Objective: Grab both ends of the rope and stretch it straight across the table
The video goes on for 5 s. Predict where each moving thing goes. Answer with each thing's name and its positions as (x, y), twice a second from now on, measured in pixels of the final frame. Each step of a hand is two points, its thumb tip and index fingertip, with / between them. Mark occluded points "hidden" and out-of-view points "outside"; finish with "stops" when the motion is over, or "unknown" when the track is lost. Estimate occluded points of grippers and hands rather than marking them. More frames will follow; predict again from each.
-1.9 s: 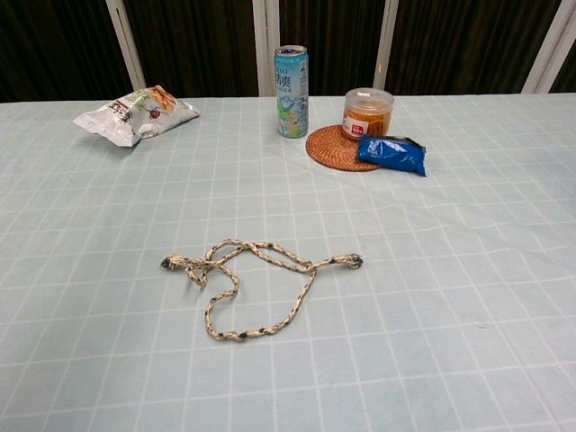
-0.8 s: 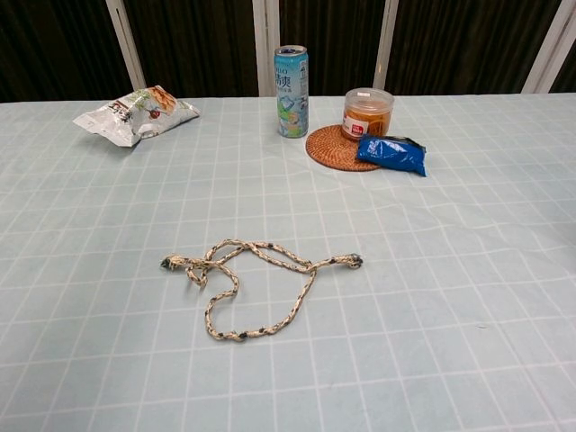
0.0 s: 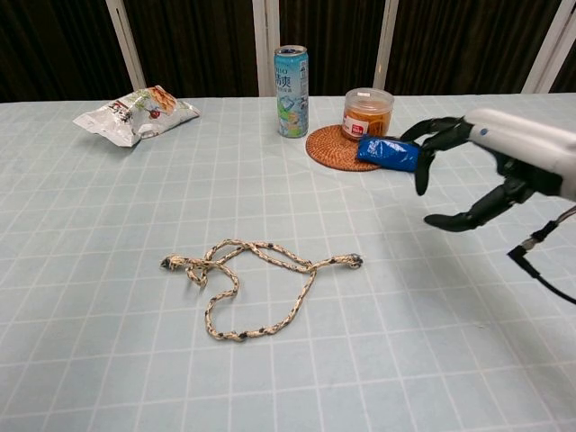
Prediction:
beige speckled braided rope: (256, 281) (256, 281) (256, 281) (256, 281) (256, 281) (257, 281) (261, 281) (268, 281) (273, 281) (282, 280) (293, 278)
left robot hand: outside outside outside outside outside outside outside outside (102, 219)/(129, 179) (156, 242)/(174, 215) (196, 250)/(211, 230)
right robot hand: (426, 219)/(420, 193) (362, 256)/(359, 239) (341, 266)/(339, 250) (333, 266)/(332, 253) (335, 265)/(335, 254) (339, 264)/(338, 257) (345, 256)/(346, 250) (356, 256)/(357, 250) (365, 253)/(365, 247) (376, 248)/(377, 242) (390, 242)/(391, 237)

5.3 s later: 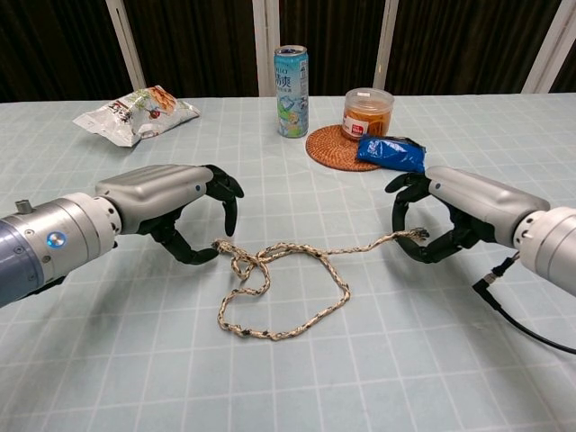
beige speckled braided rope: (300, 277) (300, 277) (302, 276) (304, 276) (306, 275) (311, 274) (315, 252) (308, 217) (300, 192) (297, 189) (296, 218)
left robot hand: (217, 251)/(229, 234) (229, 253)/(242, 237) (233, 255)/(242, 240) (235, 252)/(241, 242) (238, 247)/(239, 243) (227, 239)/(226, 235) (153, 195)/(150, 190) (93, 166)/(88, 161) outside outside outside
right robot hand: (399, 239)/(399, 233) (398, 238)/(399, 232) (401, 235)/(401, 229) (404, 233)/(404, 227) (407, 232)/(407, 226) (419, 227)/(418, 220) (484, 196)/(483, 189) (534, 175)/(532, 168) outside outside outside

